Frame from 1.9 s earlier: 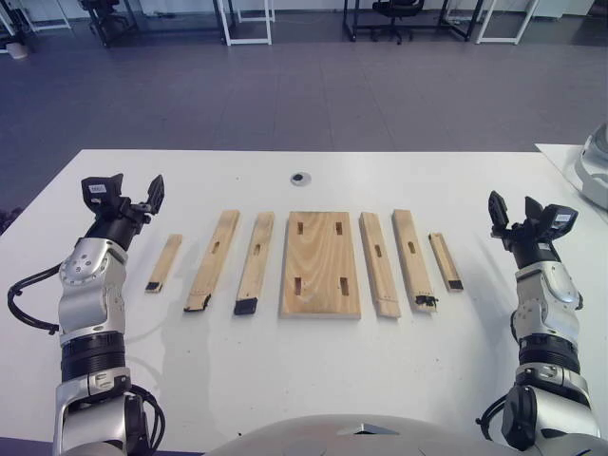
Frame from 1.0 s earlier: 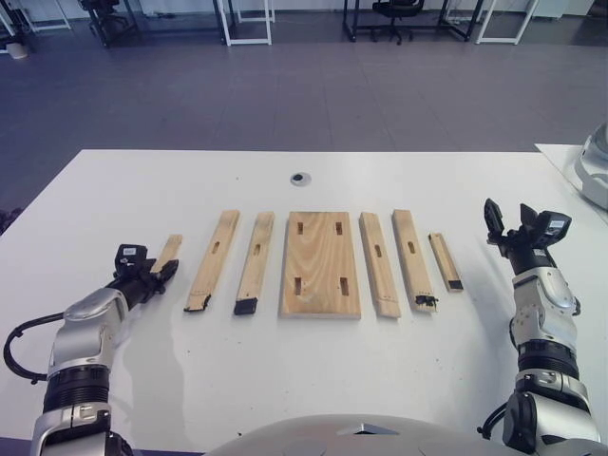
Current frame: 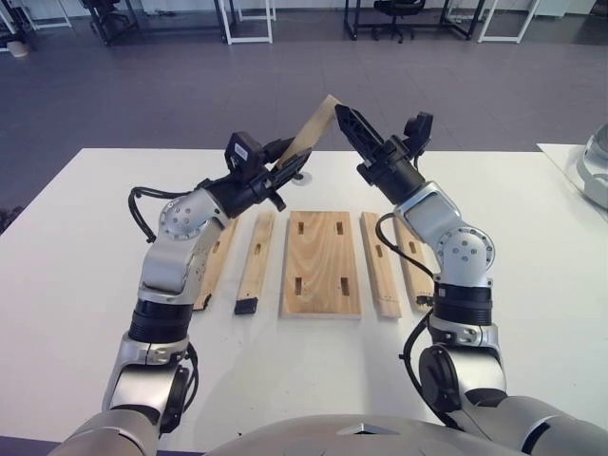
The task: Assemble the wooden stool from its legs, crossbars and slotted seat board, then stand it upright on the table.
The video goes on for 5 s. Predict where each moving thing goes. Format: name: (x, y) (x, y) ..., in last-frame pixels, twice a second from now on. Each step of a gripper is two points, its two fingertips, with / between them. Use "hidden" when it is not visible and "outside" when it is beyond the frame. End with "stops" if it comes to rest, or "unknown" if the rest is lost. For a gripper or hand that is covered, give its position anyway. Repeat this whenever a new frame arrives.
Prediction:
short wooden crossbar: (306, 136) (320, 144) (374, 195) (404, 226) (397, 228) (394, 225) (397, 222) (388, 213) (372, 196) (355, 180) (349, 179)
slotted wooden leg: (379, 263) (379, 263) (379, 263) (380, 262) (384, 261) (389, 257) (391, 255) (377, 239) (352, 212) (327, 185) (315, 178)
wooden leg with frayed black tape: (414, 259) (414, 259) (414, 259) (414, 259) (416, 259) (422, 259) (425, 260) stops
left gripper: (295, 139)/(312, 149) (310, 144)/(325, 157) (288, 150)/(310, 167) (274, 153)/(299, 173) (270, 152)/(295, 173) (268, 154)/(295, 175) (268, 157)/(295, 177) (272, 155)/(295, 170) (277, 149)/(295, 155) (283, 143)/(295, 140) (292, 143)/(302, 138)
right gripper: (336, 105)/(351, 109) (330, 112)/(343, 115) (384, 170)/(396, 173) (413, 205)/(425, 208) (399, 207)/(411, 209) (386, 225)/(400, 223) (377, 245)/(399, 235) (363, 242)/(390, 227) (348, 226)/(374, 210) (332, 210)/(359, 193) (324, 208)/(351, 190)

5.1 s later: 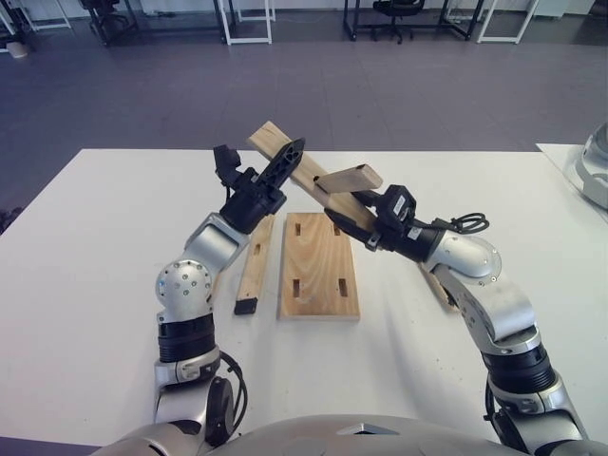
short wooden crossbar: (349, 180) (306, 207) (278, 237) (295, 242) (312, 247) (318, 244) (329, 246) (340, 251) (345, 253) stops
slotted wooden leg: (314, 179) (266, 206) (240, 248) (252, 241) (264, 234) (270, 228) (281, 231) (289, 237) stops
slotted wooden seat board: (318, 266) (318, 266) (318, 266) (318, 265) (318, 263) (323, 261) (329, 261) (334, 264) stops
wooden leg with black taped tip: (256, 262) (256, 262) (256, 262) (256, 262) (256, 262) (256, 262) (256, 262) (256, 262) (256, 262) (254, 262) (290, 137)
left gripper: (295, 144)/(304, 139) (245, 175)/(255, 167) (217, 220)/(227, 214) (230, 212)/(249, 208) (244, 204)/(272, 203) (258, 193)/(288, 189) (262, 198)/(296, 195) (243, 223)/(277, 227) (235, 253)/(271, 258) (238, 271)/(265, 275) (258, 172)/(285, 183)
right gripper: (324, 209)/(351, 192) (351, 240)/(370, 218) (355, 283)/(371, 261) (355, 286)/(371, 263) (355, 289)/(371, 266) (361, 280)/(377, 258) (377, 256)/(396, 237) (401, 225)/(425, 209) (402, 218)/(426, 202) (394, 222)/(418, 206) (384, 118)/(406, 117)

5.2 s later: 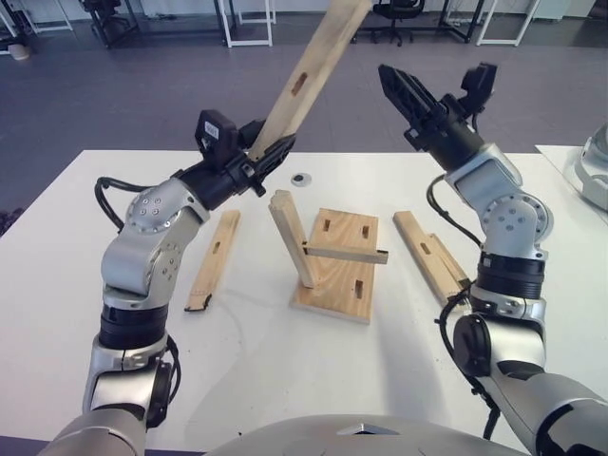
short wooden crossbar: (346, 253) (343, 251) (339, 249) (339, 250) (347, 253) (371, 257) (386, 251) (393, 242) (379, 241) (367, 238) (361, 235)
slotted wooden leg: (294, 239) (290, 240) (287, 238) (288, 237) (294, 240) (317, 250) (336, 249) (348, 245) (336, 242) (323, 236) (315, 230)
slotted wooden seat board: (337, 264) (337, 264) (336, 264) (334, 264) (338, 267) (353, 268) (363, 264) (364, 260) (355, 257) (349, 253) (346, 250)
wooden leg with black taped tip: (309, 74) (345, 86) (381, 105) (437, 159) (453, 225) (444, 245) (450, 237) (443, 229) (428, 226) (416, 225) (408, 225)
left gripper: (267, 121)/(295, 136) (295, 115)/(319, 141) (265, 105)/(296, 140) (234, 149)/(272, 191) (274, 258)/(293, 300) (293, 264)/(315, 307) (305, 259)/(332, 301) (314, 254)/(342, 297) (322, 241)/(356, 279) (313, 206)/(352, 243) (286, 180)/(329, 211)
right gripper: (380, 66)/(401, 72) (390, 10)/(407, 15) (417, 50)/(433, 55) (475, 117)/(489, 122) (484, 184)/(497, 188) (466, 202)/(480, 203) (464, 193)/(478, 197) (449, 191)/(463, 194) (415, 210)/(440, 207) (416, 198)/(444, 188) (428, 177)/(454, 165)

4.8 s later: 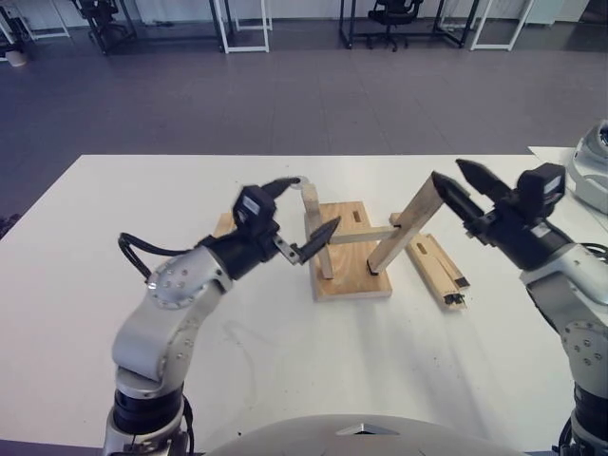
short wooden crossbar: (363, 235) (357, 235) (353, 235) (356, 234) (355, 235) (354, 233) (289, 254) (287, 247) (283, 218) (292, 222) (309, 232)
slotted wooden leg: (317, 231) (312, 230) (307, 229) (309, 228) (310, 228) (309, 226) (251, 223) (253, 218) (289, 186) (307, 191) (341, 206)
slotted wooden seat board: (347, 250) (344, 250) (342, 250) (344, 249) (343, 248) (342, 245) (315, 267) (319, 263) (328, 266) (333, 280) (340, 308)
wooden leg with black taped tip: (409, 224) (405, 226) (401, 227) (403, 225) (404, 224) (403, 222) (323, 269) (320, 264) (268, 241) stops
left gripper: (300, 179)/(340, 218) (265, 182)/(312, 200) (232, 186)/(284, 187) (203, 189)/(252, 192) (269, 169)/(313, 179) (258, 109)/(302, 116) (184, 221)/(216, 259) (260, 252)/(275, 296) (249, 196)/(263, 237) (265, 226)/(279, 272) (274, 216)/(286, 259)
right gripper: (432, 172)/(457, 160) (422, 185)/(449, 173) (420, 190)/(447, 180) (446, 165)/(474, 161) (416, 144)/(440, 138) (398, 163)/(419, 153) (303, 212)/(316, 192) (373, 234)/(385, 219) (385, 227)/(392, 207) (386, 248)/(394, 232) (376, 275)/(378, 256)

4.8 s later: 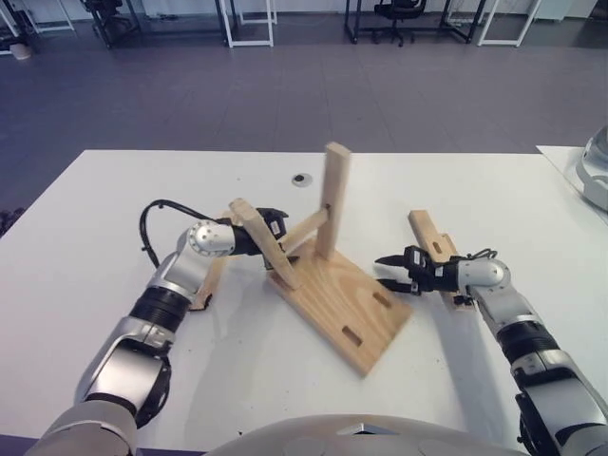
short wooden crossbar: (303, 231) (318, 235) (327, 226) (336, 218) (339, 208) (340, 201) stops
slotted wooden leg: (332, 201) (356, 214) (364, 207) (371, 201) (377, 196) (381, 194) stops
slotted wooden seat board: (338, 302) (344, 316) (351, 308) (358, 299) (348, 288) (340, 280) stops
wooden leg with black taped tip: (265, 243) (275, 240) (286, 232) (296, 223) (300, 206) (301, 194) stops
short wooden crossbar: (454, 261) (451, 260) (452, 261) (452, 261) (453, 261) (453, 260) (452, 259) (410, 206) (323, 101) (325, 111) (224, 167)
left gripper: (289, 216)/(300, 257) (253, 216)/(264, 260) (271, 227)/(284, 271) (290, 239)/(305, 281) (280, 214)/(305, 251) (265, 196)/(300, 226) (258, 198)/(297, 225) (275, 151)/(308, 166) (306, 66)/(326, 56) (308, 74)/(324, 66) (210, 143)/(222, 137)
right gripper: (376, 280)/(374, 261) (376, 267)/(384, 249) (383, 273)/(389, 255) (390, 279)/(395, 260) (424, 250)/(438, 239) (446, 240)/(467, 235) (445, 259)/(462, 256) (405, 215)/(422, 204) (321, 121)/(342, 96) (322, 129)/(340, 106) (359, 155)/(384, 132)

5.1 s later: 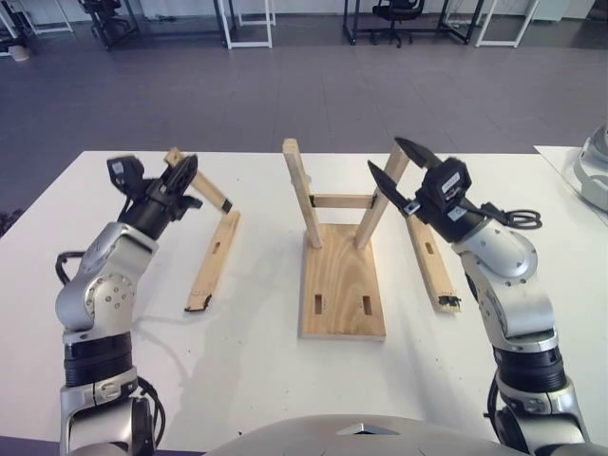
short wooden crossbar: (199, 180) (185, 221) (191, 223) (197, 225) (196, 221) (184, 207) (172, 194) (247, 76) (303, 87) (392, 204) (420, 240)
slotted wooden leg: (213, 260) (213, 260) (211, 260) (209, 260) (206, 254) (201, 237) (197, 220) (300, 104) (344, 114) (419, 229) (451, 261)
left gripper: (185, 161)/(197, 155) (169, 204)/(178, 199) (177, 208)/(189, 203) (185, 211)/(200, 207) (188, 216)/(206, 213) (184, 223)/(204, 222) (180, 230)/(202, 231) (258, 135)/(286, 151) (297, 135)/(320, 162) (268, 205)/(298, 236) (259, 232)/(293, 263)
right gripper: (368, 161)/(395, 138) (375, 196)/(400, 181) (376, 195)/(400, 180) (377, 195)/(401, 179) (382, 190)/(406, 175) (395, 179)/(419, 167) (408, 168)/(432, 159) (357, 35)/(379, 37) (367, 39)/(387, 45) (445, 166)/(462, 172) (479, 208)/(493, 214)

